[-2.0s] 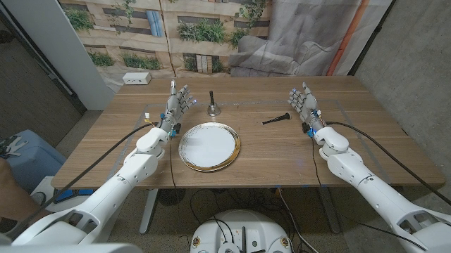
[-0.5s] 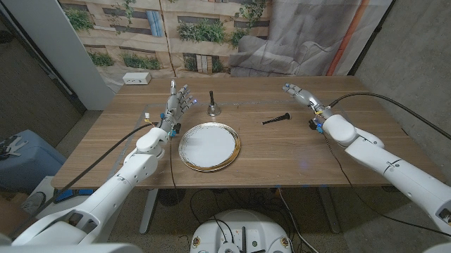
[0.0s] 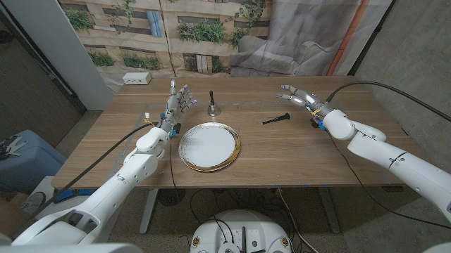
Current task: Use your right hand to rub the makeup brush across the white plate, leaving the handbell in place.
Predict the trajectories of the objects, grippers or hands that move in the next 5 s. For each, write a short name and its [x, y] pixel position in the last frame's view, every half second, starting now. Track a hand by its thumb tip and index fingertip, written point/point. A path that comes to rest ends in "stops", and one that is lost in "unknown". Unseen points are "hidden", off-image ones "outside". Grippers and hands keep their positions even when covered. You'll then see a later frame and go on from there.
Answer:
right hand: [278, 96]/[282, 86] [277, 102]/[276, 89] [275, 109]/[271, 94] [274, 115]/[270, 101] [274, 120]/[268, 107] [274, 122]/[268, 110] [274, 123]/[268, 114] stops

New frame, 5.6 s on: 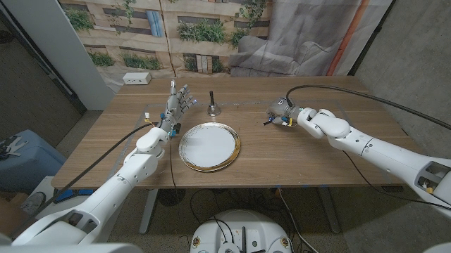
black makeup brush: [278, 119] [279, 119] [280, 120] [280, 121] [278, 118] [275, 115] [272, 112] [266, 111] [257, 111] [248, 113] [238, 115]
right hand: [272, 122]/[268, 117] [273, 122]/[269, 118] [273, 123]/[270, 119] [274, 123]/[271, 119] [272, 119]/[269, 115] [270, 114]/[268, 111] [268, 110]/[266, 107] [263, 107]/[262, 104] [255, 108]/[255, 104] [246, 110]/[247, 106] [237, 112]/[239, 108]

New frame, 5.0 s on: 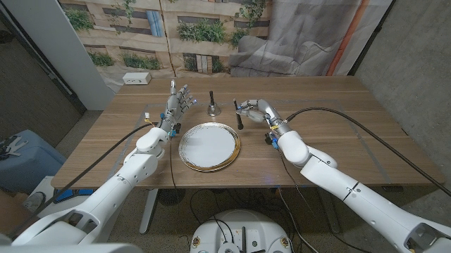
black makeup brush: [238, 115] [230, 119] [222, 123] [216, 127] [210, 131] [207, 132] [208, 132] [208, 133] [211, 133] [214, 132] [217, 130]
right hand: [237, 112]/[239, 108] [228, 115]/[231, 110] [220, 119]/[223, 114] [213, 122]/[215, 118] [207, 126]/[208, 122] [206, 128]/[207, 124] [207, 128]/[208, 124] [207, 128]/[209, 124] [211, 128]/[214, 124] [214, 127]/[217, 123] [218, 126]/[220, 122]

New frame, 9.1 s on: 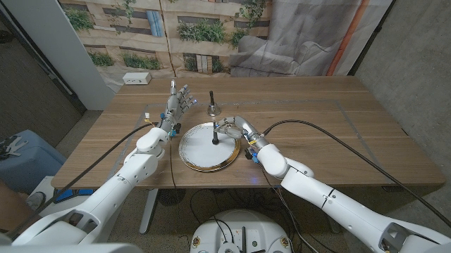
black makeup brush: [215, 134] [217, 134] [219, 134] [222, 134] [226, 134] [228, 134] [230, 133] [232, 130] [237, 125] [243, 119] [252, 115]
right hand: [214, 130]/[217, 126] [217, 130]/[220, 126] [220, 130]/[222, 126] [223, 130]/[226, 126] [227, 130]/[229, 126] [229, 130]/[231, 125] [230, 128]/[232, 124] [232, 125]/[234, 120] [237, 121]/[239, 116] [243, 115]/[245, 110] [252, 110]/[254, 106]

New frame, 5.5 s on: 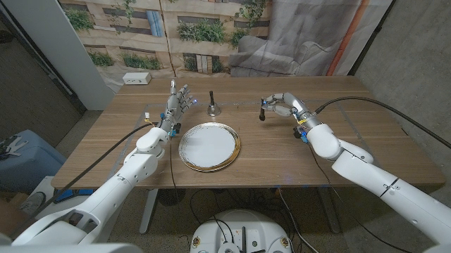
black makeup brush: [262, 111] [270, 107] [274, 107] [277, 107] [281, 108] [284, 110] [285, 113] [285, 115] [285, 117] stops
right hand: [262, 107]/[264, 103] [270, 103]/[271, 99] [273, 104]/[273, 100] [277, 105]/[276, 101] [280, 107]/[277, 102] [281, 110]/[278, 106] [282, 112]/[279, 109] [281, 116]/[278, 112] [280, 119]/[278, 115] [280, 121]/[277, 117] [279, 122]/[277, 118]

